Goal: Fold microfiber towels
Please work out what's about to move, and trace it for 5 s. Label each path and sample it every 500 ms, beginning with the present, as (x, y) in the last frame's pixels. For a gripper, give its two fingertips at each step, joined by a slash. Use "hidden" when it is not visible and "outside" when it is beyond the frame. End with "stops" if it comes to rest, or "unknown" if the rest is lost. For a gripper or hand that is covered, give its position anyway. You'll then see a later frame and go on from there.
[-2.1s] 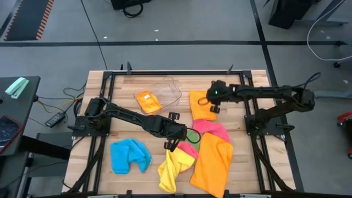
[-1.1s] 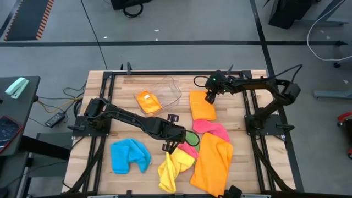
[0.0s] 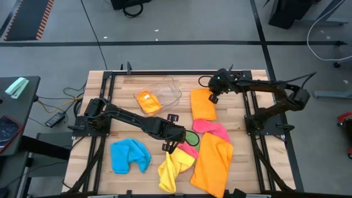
orange microfiber towel: (203, 104) (205, 103) (206, 104) (206, 105) (206, 105) (206, 105) (206, 105) (207, 102) (206, 103) (203, 112) (203, 114)
robot's left gripper: (177, 131)/(177, 134) (177, 131)/(177, 134) (177, 132)/(177, 134) (177, 132)/(177, 134) (177, 133)/(176, 136) (177, 133)/(176, 136) (177, 133)/(176, 136) (177, 133)/(176, 135) (177, 133)/(176, 135) (176, 136)/(176, 139) (173, 146)/(173, 148)
robot's right gripper: (210, 90)/(210, 90) (213, 90)/(213, 90) (217, 94)/(218, 92) (218, 97)/(221, 92) (203, 117)/(203, 111) (204, 117)/(205, 110) (203, 119)/(203, 111) (204, 114)/(204, 108) (203, 114)/(203, 114) (201, 123)/(201, 123) (201, 124)/(201, 124)

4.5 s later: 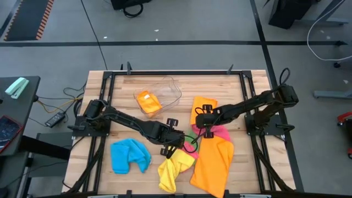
robot's left gripper: (176, 136)/(176, 139) (173, 146)/(173, 148) (178, 148)/(177, 150) (180, 149)/(180, 151) stops
robot's right gripper: (201, 123)/(201, 123) (201, 124)/(201, 124) (201, 125)/(201, 124) (203, 118)/(203, 118) (202, 110)/(202, 110) (204, 104)/(205, 100) (193, 110)/(193, 105) (194, 111)/(195, 105) (194, 113)/(196, 107) (192, 111)/(194, 105) (198, 116)/(200, 110)

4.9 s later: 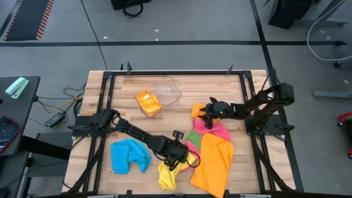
robot's right gripper: (198, 116)/(200, 110) (202, 114)/(204, 108) (213, 114)/(215, 109) (212, 109)/(212, 109) (215, 111)/(216, 110) (208, 106)/(210, 101) (200, 108)/(201, 103) (192, 111)/(193, 107) (193, 114)/(193, 110) (196, 106)/(197, 100) (197, 111)/(198, 105)

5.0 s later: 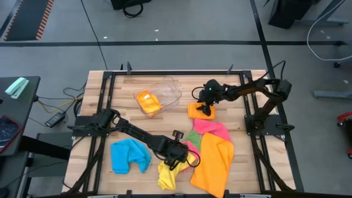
orange microfiber towel: (201, 111) (201, 111) (203, 107) (204, 104) (208, 105) (214, 109) (215, 111) (215, 112) (210, 108) (199, 107) (194, 110)
robot's left gripper: (180, 147)/(180, 148) (180, 147)/(180, 147) (180, 147)/(180, 148) (182, 143)/(182, 144) (190, 125)/(189, 126) (199, 116)/(195, 118) (203, 118)/(198, 119) (203, 124)/(200, 126) (185, 119)/(184, 124) (173, 120)/(172, 125) (167, 123)/(166, 126)
robot's right gripper: (197, 111)/(198, 105) (198, 110)/(198, 109) (200, 102)/(200, 101) (200, 102)/(200, 102) (206, 100)/(206, 99) (212, 108)/(212, 107) (212, 110)/(212, 109) (212, 110)/(212, 109) (206, 105)/(206, 103) (195, 104)/(195, 103) (192, 107)/(192, 106)

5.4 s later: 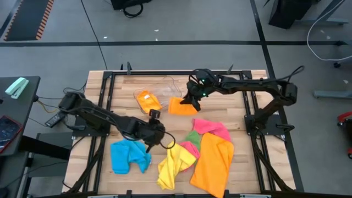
orange microfiber towel: (183, 107) (171, 96) (165, 102) (163, 106) (166, 106) (168, 106) (168, 107) (167, 107) (160, 103) (147, 87) (144, 89)
robot's left gripper: (162, 123)/(162, 126) (157, 115)/(157, 118) (156, 100)/(160, 110) (157, 98)/(161, 111) (159, 104)/(161, 117) (165, 104)/(167, 117) (165, 101)/(167, 111) (165, 107)/(165, 108) (155, 100)/(155, 101) (142, 80)/(142, 81) (138, 75)/(139, 76)
robot's right gripper: (180, 103)/(180, 102) (170, 92)/(170, 91) (164, 100)/(164, 99) (165, 106)/(166, 105) (168, 108)/(168, 106) (170, 105)/(170, 104) (170, 105)/(170, 103) (170, 109)/(170, 106) (189, 107)/(191, 98) (193, 109)/(196, 101) (194, 108)/(196, 100)

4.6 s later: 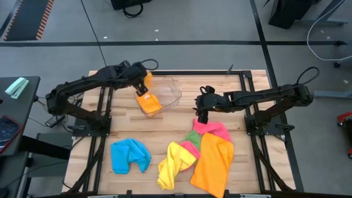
orange microfiber towel: (144, 83) (144, 91) (145, 98) (147, 100) (148, 100) (148, 100) (143, 90) (141, 85) (143, 90) (146, 96) (147, 100)
robot's left gripper: (140, 78)/(140, 78) (139, 78)/(139, 78) (143, 93)/(143, 93) (147, 95)/(147, 95) (148, 95)/(148, 95) (147, 97)/(148, 97) (142, 86)/(143, 87) (141, 79)/(141, 80) (144, 84)/(145, 85) (149, 97)/(150, 98) (149, 103)/(149, 104)

